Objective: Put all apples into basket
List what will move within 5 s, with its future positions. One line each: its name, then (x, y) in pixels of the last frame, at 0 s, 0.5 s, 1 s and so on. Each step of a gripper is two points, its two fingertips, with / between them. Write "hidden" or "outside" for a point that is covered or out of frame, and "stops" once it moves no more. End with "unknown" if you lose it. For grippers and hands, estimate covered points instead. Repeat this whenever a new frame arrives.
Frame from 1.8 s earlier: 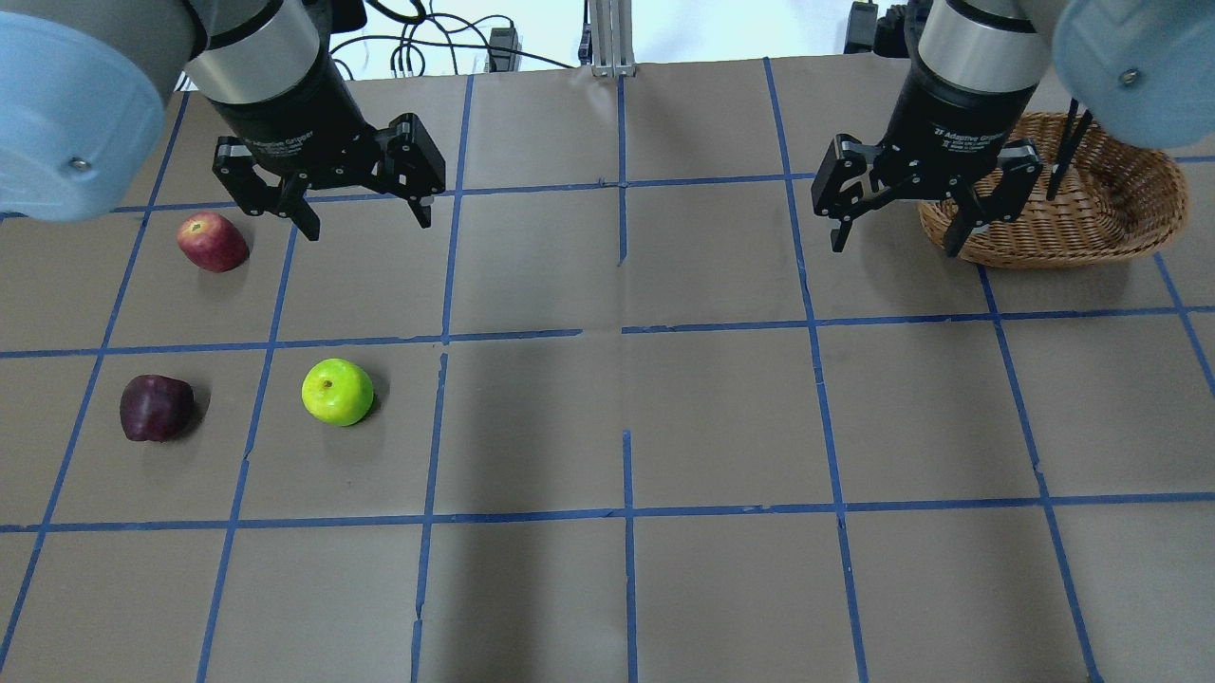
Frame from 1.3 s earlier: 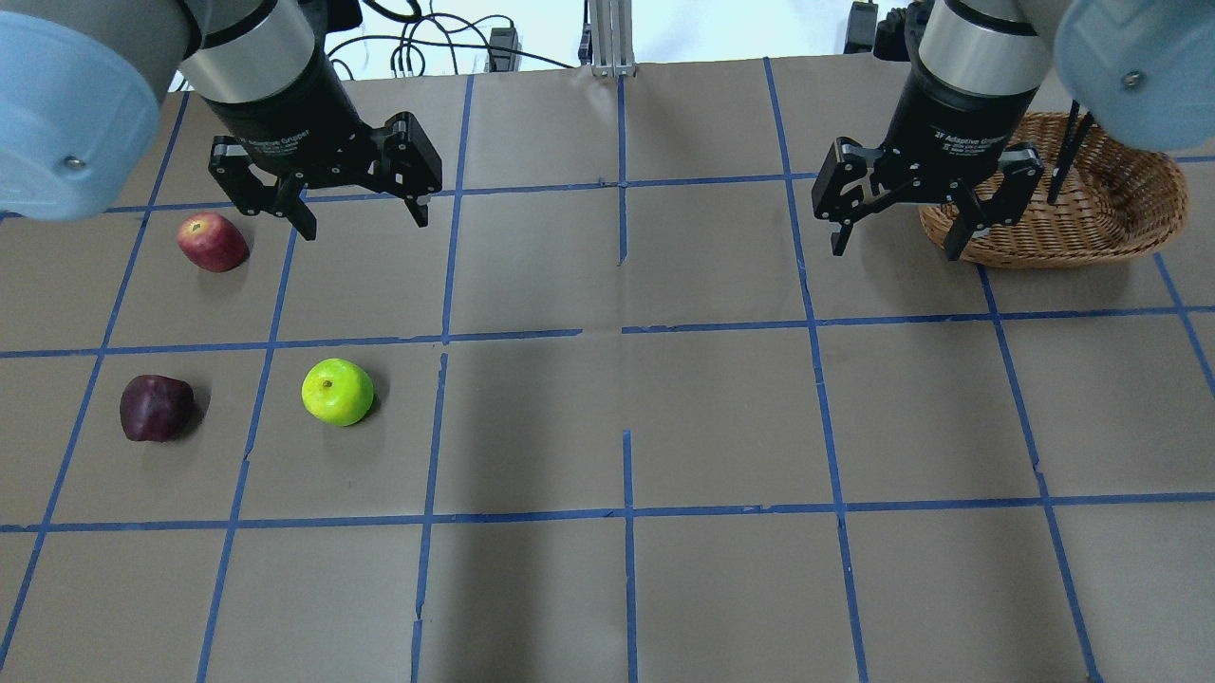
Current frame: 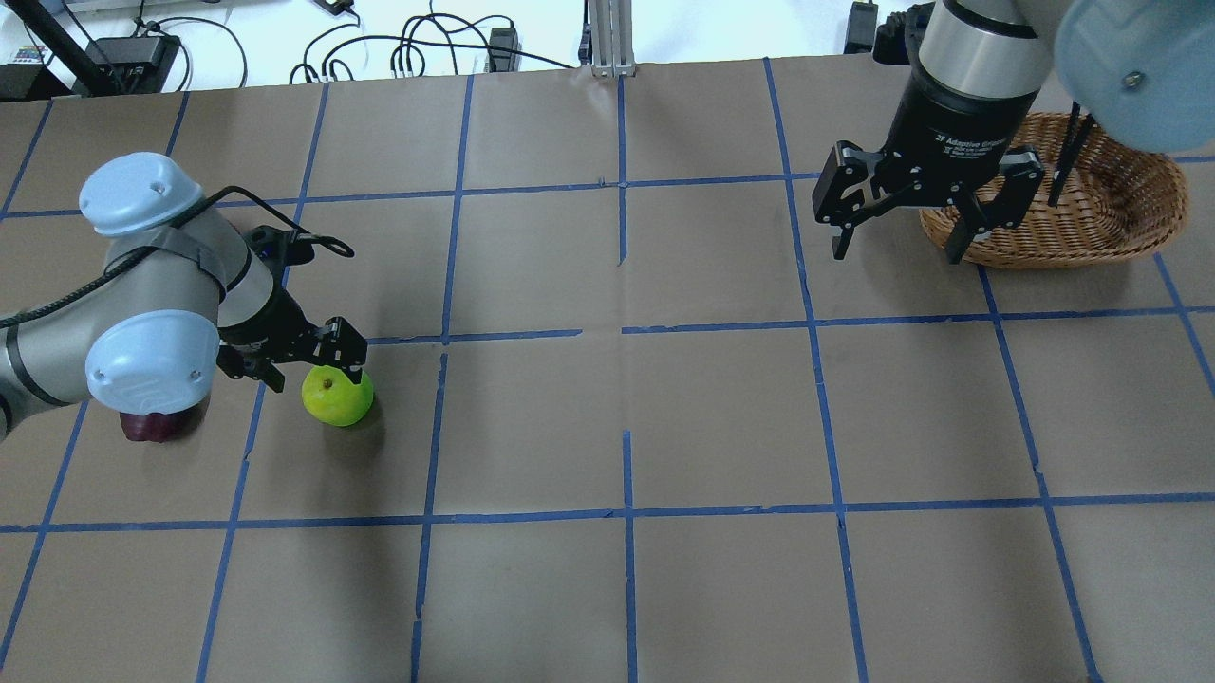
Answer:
green apple: (338, 391) (338, 391) (347, 379) (490, 330) (602, 307) (630, 315) (630, 315) (630, 315) (630, 315) (630, 315) (639, 311)
robot's left gripper: (285, 382)/(356, 374) (304, 401)/(370, 394) (318, 385)/(374, 376) (445, 331)/(500, 308) (586, 322)/(633, 288) (597, 334)/(653, 296) (475, 297)/(542, 266) (266, 274)/(340, 270) (138, 321)/(203, 326) (116, 378)/(177, 386) (128, 399)/(188, 407)
robot's right gripper: (840, 253)/(944, 257) (842, 248)/(945, 252) (845, 247)/(948, 252) (835, 258)/(933, 263) (832, 258)/(928, 263) (821, 225)/(913, 230) (770, 237)/(852, 239) (660, 258)/(735, 265) (602, 288)/(673, 298) (595, 308)/(663, 316) (605, 318)/(670, 323)

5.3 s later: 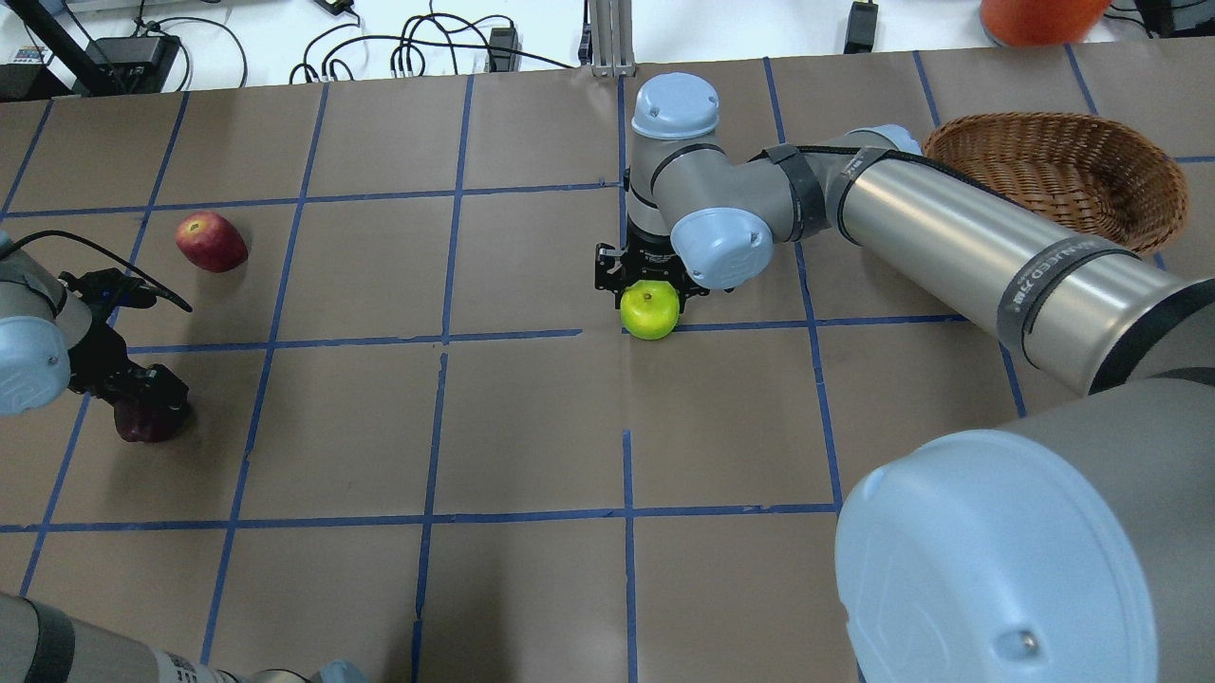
green apple: (649, 307) (782, 218) (996, 157) (1117, 160) (1122, 172) (1128, 184) hidden hidden (1128, 184) stops
dark purple apple: (152, 408) (174, 390) (311, 349) (495, 334) (562, 327) (629, 319) stops
robot's left gripper: (127, 405)/(185, 412) (147, 392)/(198, 395) (289, 346)/(345, 335) (497, 347)/(549, 320) (582, 352)/(626, 316) (553, 323)/(604, 275) (394, 242)/(460, 215) (220, 205)/(283, 204) (166, 209)/(224, 212) (177, 240)/(232, 242) (194, 246)/(241, 247)
robot's right gripper: (621, 304)/(681, 308) (743, 215)/(807, 217) (973, 154)/(1043, 144) (1090, 171)/(1152, 154) (1106, 179)/(1174, 158) (1074, 165)/(1147, 143) (906, 172)/(981, 170) (696, 232)/(769, 227) (606, 297)/(673, 285) (594, 327)/(657, 314) (595, 330)/(657, 316)

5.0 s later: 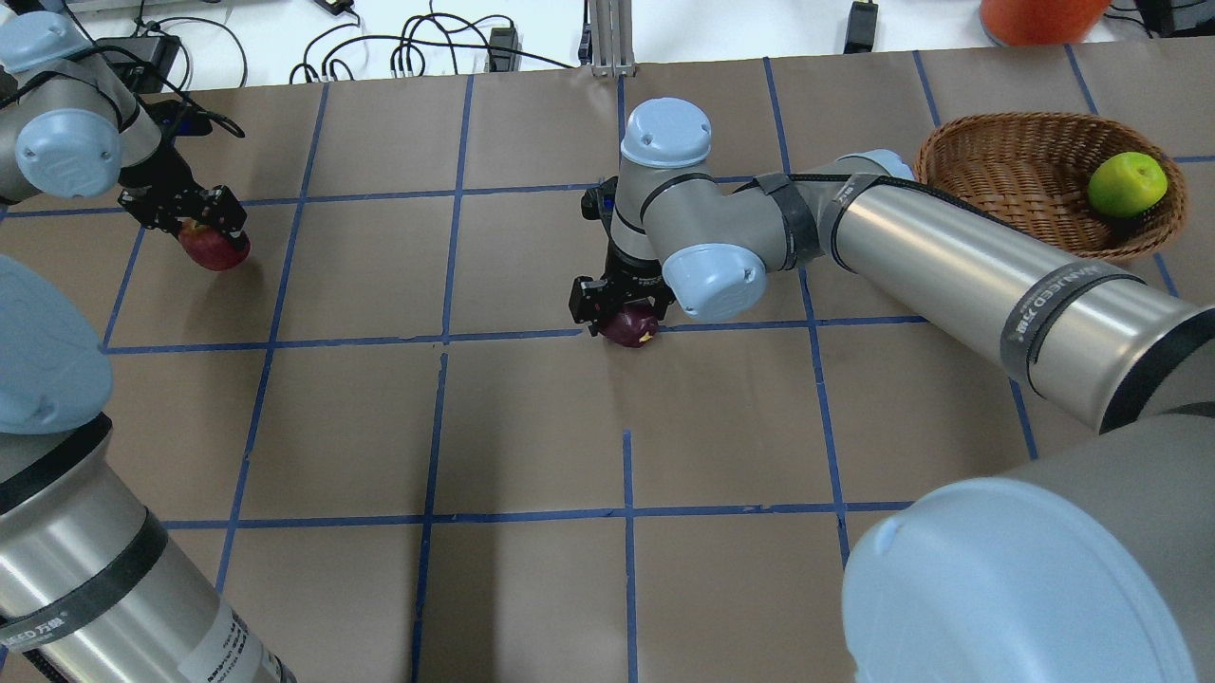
dark purple apple: (625, 315) (694, 269) (900, 188) (1033, 165) (1061, 184) (1065, 199) (1065, 199) (1065, 199) hidden (1065, 199) (1065, 199)
red apple: (213, 241) (300, 260) (477, 304) (606, 336) (628, 326) stops
robot's left gripper: (195, 246)/(242, 246) (273, 261)/(325, 254) (444, 314)/(499, 299) (580, 351)/(631, 331) (583, 312)/(646, 284) (490, 280)/(564, 254) (374, 283)/(467, 260) (304, 275)/(404, 251) (299, 258)/(398, 234) stops
robot's right gripper: (596, 330)/(657, 316) (654, 287)/(708, 276) (871, 183)/(933, 183) (1009, 171)/(1070, 165) (1042, 194)/(1099, 187) (1040, 187)/(1112, 179) (929, 167)/(1005, 157) (723, 210)/(797, 214) (633, 283)/(703, 297) (610, 314)/(677, 327) (601, 320)/(666, 334)

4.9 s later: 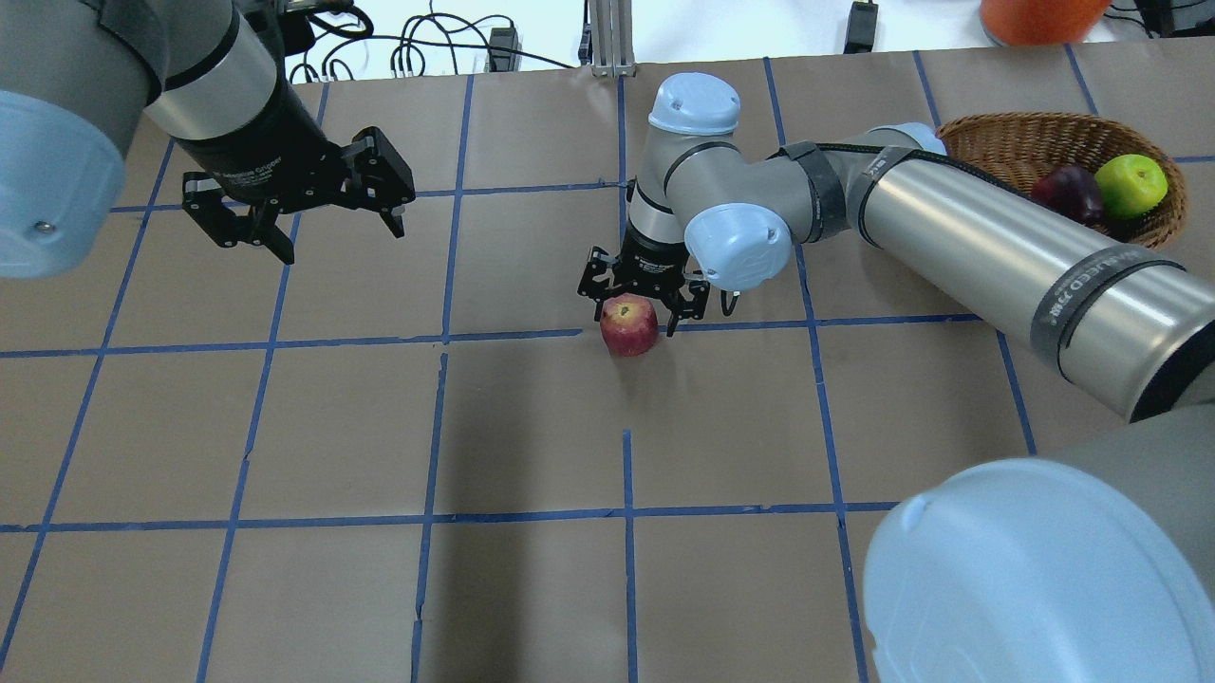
red apple: (628, 326) (629, 324) (638, 303) (725, 213) (897, 154) (996, 156) (1021, 178) (1006, 190) stops
robot's right gripper: (602, 318)/(667, 333) (601, 329)/(663, 343) (607, 307)/(662, 319) (689, 215)/(750, 227) (864, 157)/(930, 157) (973, 166)/(1035, 158) (988, 188)/(1046, 181) (981, 195)/(1046, 186) (975, 162)/(1050, 149) (904, 152)/(996, 142) (853, 218)/(952, 209)

